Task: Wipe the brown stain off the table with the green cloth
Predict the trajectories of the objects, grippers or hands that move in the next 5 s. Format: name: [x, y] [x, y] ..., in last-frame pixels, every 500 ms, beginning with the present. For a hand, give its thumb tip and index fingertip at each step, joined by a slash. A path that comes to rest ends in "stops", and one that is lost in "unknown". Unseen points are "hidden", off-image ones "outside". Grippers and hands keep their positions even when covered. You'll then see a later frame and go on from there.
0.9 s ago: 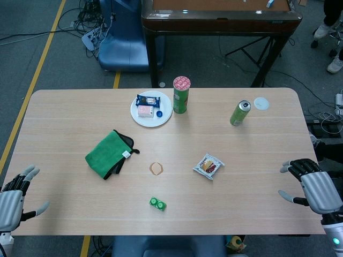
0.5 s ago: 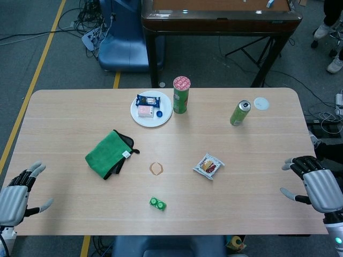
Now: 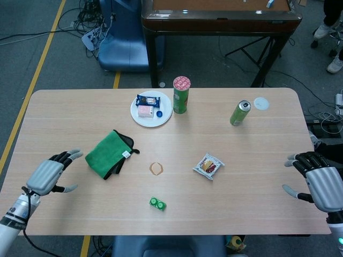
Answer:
green cloth with black trim: [110, 154] [110, 154] [110, 154] [111, 155] [111, 158] [115, 162] [133, 169] [149, 173] [152, 171] [138, 160] [159, 171]
left robot hand: [77, 186]/[83, 154] [94, 173]/[108, 142] [98, 170]/[113, 142] [102, 169]/[115, 146] [106, 169]/[111, 154] [116, 167]/[117, 155] [134, 176]/[136, 162] [151, 179]/[152, 166] [154, 175]/[156, 163] [138, 163]/[140, 152] [161, 178]/[163, 165]
right robot hand: [284, 186]/[285, 165] [286, 188]/[288, 168] [289, 189]/[292, 169] [292, 190]/[294, 169] [293, 190]/[295, 170] [292, 191]/[295, 170] [293, 192]/[296, 171] [295, 192]/[299, 172] stops

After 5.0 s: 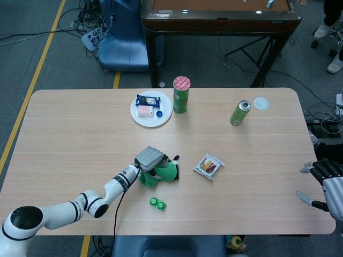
green cloth with black trim: [159, 171] [158, 171] [146, 160] [147, 161] [158, 169] [150, 164] [137, 151] [131, 143] [130, 146] stops
left robot hand: [161, 178]/[163, 165] [159, 176]/[162, 163] [144, 163]/[147, 151] [147, 165]/[149, 153] [160, 177]/[162, 164] [149, 169]/[153, 157] [134, 154]/[137, 142] [127, 146]/[128, 131] [118, 148]/[119, 121] [92, 156]/[89, 123] [62, 176]/[52, 141]
right robot hand: [297, 192]/[301, 171] [297, 191]/[301, 171] [295, 191]/[299, 170] [294, 191]/[298, 170] [295, 192]/[299, 171] [296, 192]/[299, 171] [295, 192]/[298, 171] [293, 191]/[297, 171] [292, 190]/[295, 170] [284, 188]/[285, 167] [277, 187]/[277, 166]

